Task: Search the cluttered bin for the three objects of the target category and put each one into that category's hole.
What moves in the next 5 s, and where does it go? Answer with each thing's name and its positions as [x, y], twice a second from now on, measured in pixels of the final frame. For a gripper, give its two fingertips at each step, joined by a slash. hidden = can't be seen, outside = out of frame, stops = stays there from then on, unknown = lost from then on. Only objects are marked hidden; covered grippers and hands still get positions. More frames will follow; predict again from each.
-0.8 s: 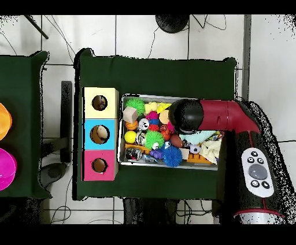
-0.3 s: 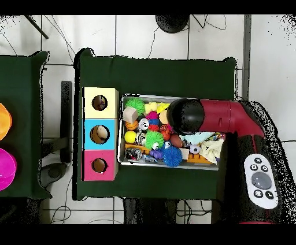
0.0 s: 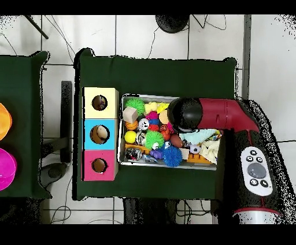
gripper: [184, 114]/[194, 115] [181, 119]/[190, 121] [181, 116]/[191, 118] [186, 115]/[186, 115] [187, 114]/[187, 114] [184, 114]/[184, 114] [181, 118]/[181, 118] [189, 112]/[189, 112] [187, 118]/[194, 118] [186, 129]/[195, 130] [195, 129]/[201, 129]

